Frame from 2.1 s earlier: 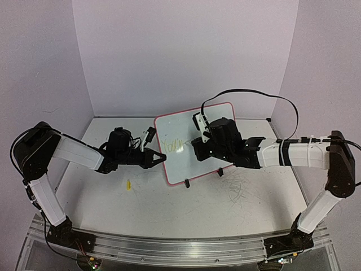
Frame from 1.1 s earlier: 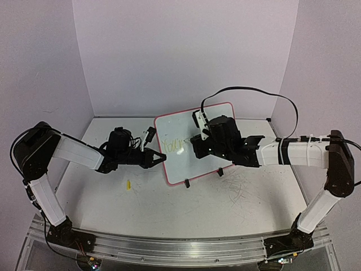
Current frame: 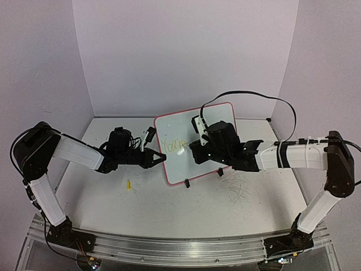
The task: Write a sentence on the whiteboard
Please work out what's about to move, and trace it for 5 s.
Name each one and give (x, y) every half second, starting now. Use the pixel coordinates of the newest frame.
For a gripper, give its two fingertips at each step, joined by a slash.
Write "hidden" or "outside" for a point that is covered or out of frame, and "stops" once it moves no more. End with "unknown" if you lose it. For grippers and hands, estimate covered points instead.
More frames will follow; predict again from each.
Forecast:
yellow marker: (190, 145) (194, 141) (203, 127) (199, 138) (201, 139) (201, 137) (200, 134) (201, 136) (201, 140) (203, 142) (204, 140)
robot's right gripper: (191, 145)/(193, 145) (195, 145)/(197, 145) (206, 126)/(207, 126) (201, 138)/(202, 137) (203, 139)/(204, 138) (201, 137)/(203, 137) (201, 133)/(202, 132) (201, 135)/(202, 134) (201, 140)/(203, 139) (204, 143)/(205, 143) (206, 139)/(208, 139)

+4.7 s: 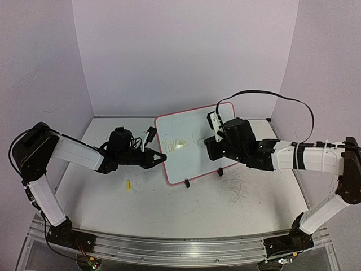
robot's right gripper: (206, 141)/(207, 141) (205, 140)/(207, 139) (203, 139)/(205, 138) (204, 140)/(205, 140) (206, 143)/(208, 143) (206, 137)/(208, 136) (204, 138)/(206, 137) (211, 135)/(212, 135) (209, 137)/(211, 136) stops

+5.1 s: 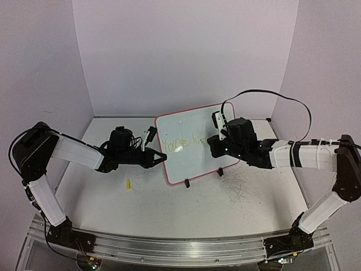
yellow marker: (208, 140) (209, 142) (208, 135) (211, 138) (211, 141) (212, 140) (212, 137) (212, 136) (212, 139) (213, 141) (215, 141)
robot's right gripper: (209, 140)/(210, 140) (210, 142)/(211, 142) (209, 134)/(211, 133) (212, 139)/(213, 138) (211, 141)/(213, 140) (213, 140)/(214, 139) (214, 137)/(215, 136) (213, 136)/(214, 135) (212, 138)/(214, 138) (213, 141)/(214, 141) (216, 141)/(218, 141)

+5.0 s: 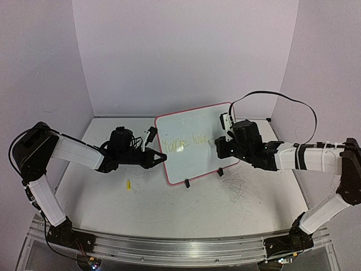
yellow marker: (215, 141) (216, 138) (216, 137) (216, 137) (216, 135) (215, 134) (215, 132) (214, 130) (220, 128) (226, 126) (230, 128)
robot's left gripper: (165, 158)/(165, 158) (165, 158)/(165, 158) (165, 158)/(165, 158) (165, 158)/(165, 158) (165, 158)/(165, 158) (165, 158)/(165, 158) (165, 158)/(165, 158) (165, 158)/(165, 158) (165, 158)/(165, 158) (165, 158)/(165, 158) (159, 163)/(163, 165)
robot's right gripper: (216, 141)/(218, 141) (217, 138)/(218, 137) (217, 136)/(218, 136) (216, 136)/(218, 136) (215, 140)/(217, 140) (217, 140)/(219, 140) (215, 131)/(217, 131) (215, 129)/(216, 129) (217, 138)/(219, 137) (221, 139)/(223, 139) (232, 128)/(233, 128)

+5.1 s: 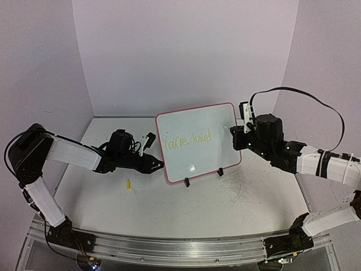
yellow marker: (231, 129) (230, 130) (229, 129) (229, 128) (229, 129) (228, 132) (230, 132) (227, 135) (226, 136) stops
robot's left gripper: (158, 163)/(163, 165) (158, 155)/(166, 155) (161, 159)/(166, 159) (162, 159)/(163, 159) stops
robot's right gripper: (232, 129)/(233, 129) (231, 130)/(232, 130) (229, 129)/(231, 129) (230, 127)/(232, 127) (230, 129)/(231, 129) (232, 133)/(234, 133) (236, 129)/(238, 129) (226, 137)/(228, 137) (226, 137)/(228, 137) (227, 135)/(228, 135) (225, 134)/(226, 134)

